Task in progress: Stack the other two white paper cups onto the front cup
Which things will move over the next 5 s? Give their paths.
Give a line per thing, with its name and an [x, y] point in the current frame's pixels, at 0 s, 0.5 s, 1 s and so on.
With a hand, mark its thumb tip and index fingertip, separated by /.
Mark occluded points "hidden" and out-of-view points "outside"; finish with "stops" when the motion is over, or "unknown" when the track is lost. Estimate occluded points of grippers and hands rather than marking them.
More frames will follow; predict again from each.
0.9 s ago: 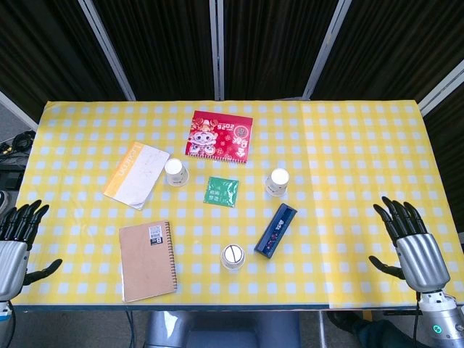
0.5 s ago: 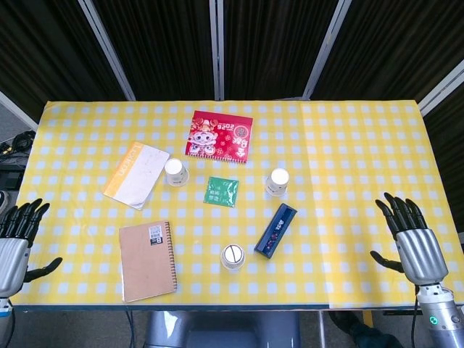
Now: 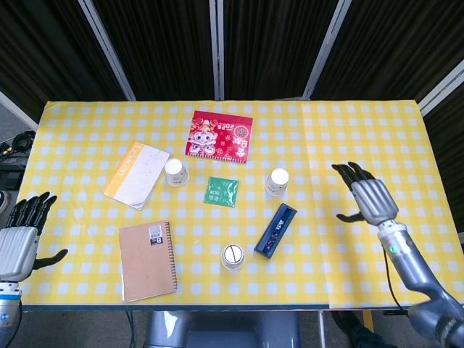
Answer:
white paper cup: [277, 182] [277, 182] [276, 181] [275, 179] [267, 187] [255, 236] [239, 255] [227, 255] [228, 257] [233, 256] [233, 256]
left robot hand: [67, 250]/[57, 196] [68, 249]/[58, 195] [70, 250]/[60, 196] [72, 252]/[64, 198] [74, 254]/[67, 200] [74, 257]/[67, 202] [72, 258]/[65, 202] [72, 257]/[63, 201] [71, 257]/[62, 201] [70, 256]/[61, 200] [82, 233]/[76, 178]
right robot hand: [336, 215]/[332, 165] [290, 192]/[283, 146] [284, 188]/[278, 158] [278, 184]/[274, 164] [273, 194]/[267, 173] [266, 245]/[251, 223] [250, 263]/[233, 244] [236, 262]/[220, 243] [241, 263]/[213, 234] [263, 262]/[233, 228] [340, 254]/[325, 208]

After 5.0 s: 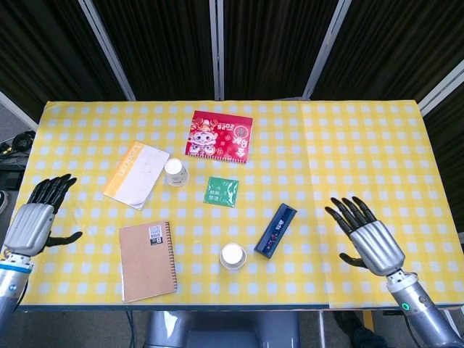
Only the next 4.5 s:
white paper cup: [176, 172] [176, 172] [176, 172] [176, 173] [175, 177] [184, 185] [218, 239] [227, 255] [231, 256] [232, 255]
left robot hand: [82, 233]/[76, 178] [129, 198]/[137, 149] [163, 178]/[176, 141] [172, 184]/[184, 156] [170, 185]/[178, 163] [178, 194]/[185, 171] [207, 248]/[222, 228] [217, 262]/[236, 246] [221, 261]/[242, 246] [220, 260]/[242, 246]
right robot hand: [340, 254]/[325, 208] [355, 254]/[349, 205] [360, 249]/[355, 200] [361, 249]/[358, 199] [360, 249]/[357, 199] [360, 248]/[358, 198] [361, 246]/[362, 196] [365, 245]/[367, 193] stops

